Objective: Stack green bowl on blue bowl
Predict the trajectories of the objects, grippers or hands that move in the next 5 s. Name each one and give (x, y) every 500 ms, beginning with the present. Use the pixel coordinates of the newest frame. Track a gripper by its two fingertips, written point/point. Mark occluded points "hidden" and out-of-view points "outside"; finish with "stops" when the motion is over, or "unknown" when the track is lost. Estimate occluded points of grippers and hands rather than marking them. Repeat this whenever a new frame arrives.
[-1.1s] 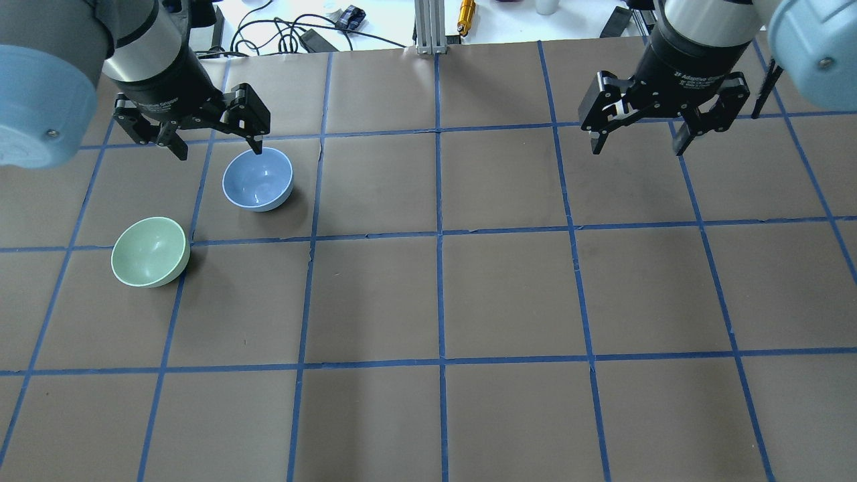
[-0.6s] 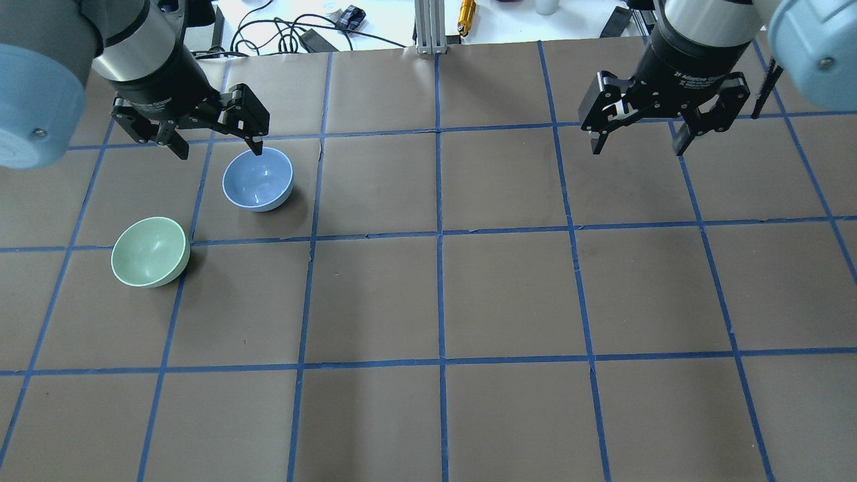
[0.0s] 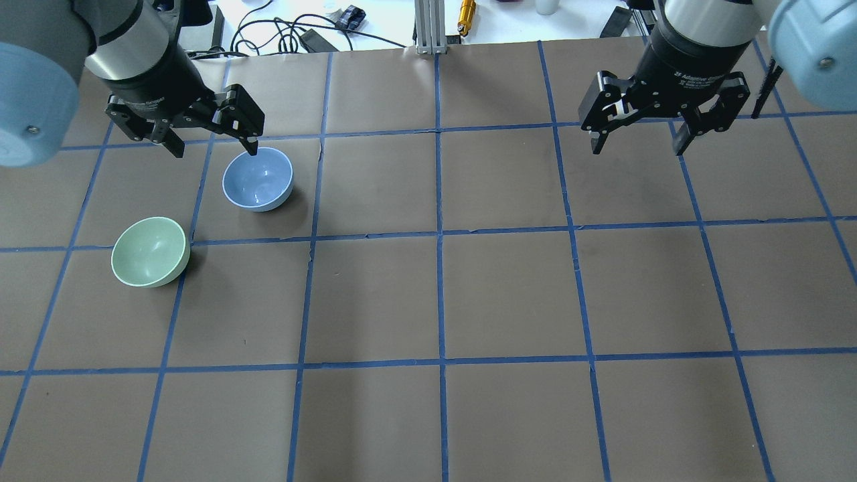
green bowl: (150, 252) (150, 252) (150, 252) (150, 252) (150, 252) (150, 252) (149, 250) (151, 242) (190, 186) (216, 174) (237, 164)
robot's left gripper: (171, 153)/(239, 150) (92, 178)/(154, 170) (74, 214)/(126, 211) (71, 243)/(116, 241) (91, 250)/(132, 246) (109, 258)/(142, 255) (128, 258)/(130, 258) (118, 232)/(120, 231) (170, 189)/(172, 189) (188, 176)/(190, 175) (213, 171)/(215, 171)

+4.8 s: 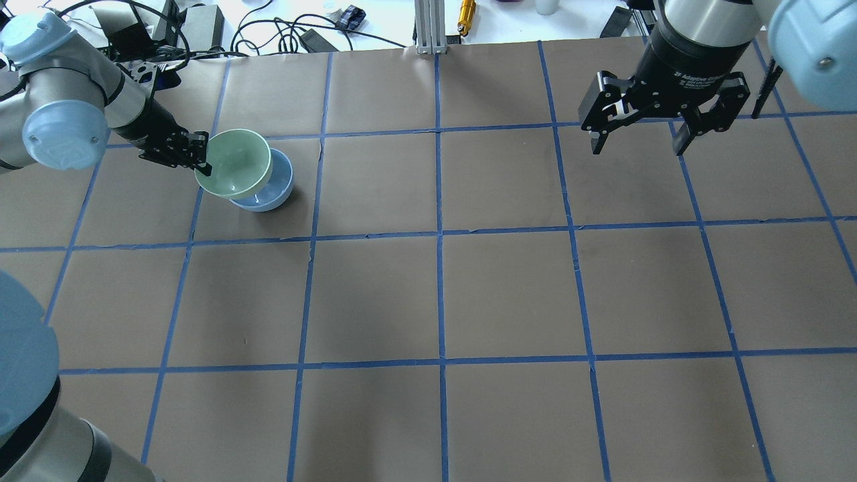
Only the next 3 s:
green bowl: (233, 163) (246, 167) (255, 175) stops
robot's left gripper: (206, 172)/(208, 172) (220, 174)/(222, 174) (209, 177)/(233, 173) (207, 162)/(246, 158) (229, 144)/(277, 145) (200, 133)/(258, 133) (180, 139)/(250, 140)

